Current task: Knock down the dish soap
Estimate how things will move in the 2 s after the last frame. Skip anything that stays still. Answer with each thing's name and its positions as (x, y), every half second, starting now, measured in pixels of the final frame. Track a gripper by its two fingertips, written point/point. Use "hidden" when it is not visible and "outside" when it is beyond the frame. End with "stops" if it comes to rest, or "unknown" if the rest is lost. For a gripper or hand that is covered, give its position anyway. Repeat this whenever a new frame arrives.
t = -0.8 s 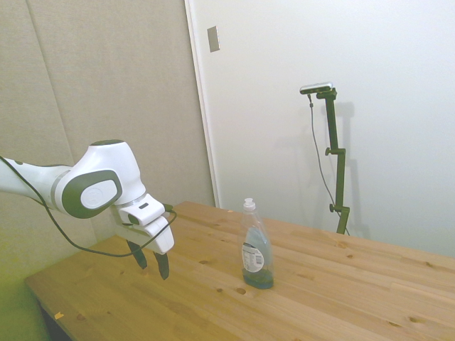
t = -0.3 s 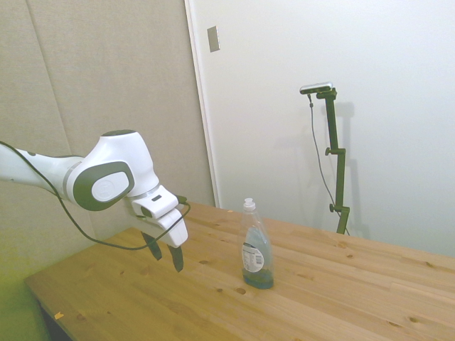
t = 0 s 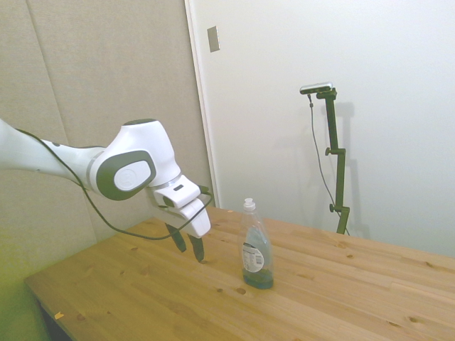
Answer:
clear dish soap bottle: (257, 249) (257, 249) (261, 246) (268, 244) (285, 248)
gripper: (199, 255)/(181, 245) (226, 252)/(217, 247) (245, 246)/(244, 246) (259, 223)/(259, 223) (277, 216)/(277, 216)

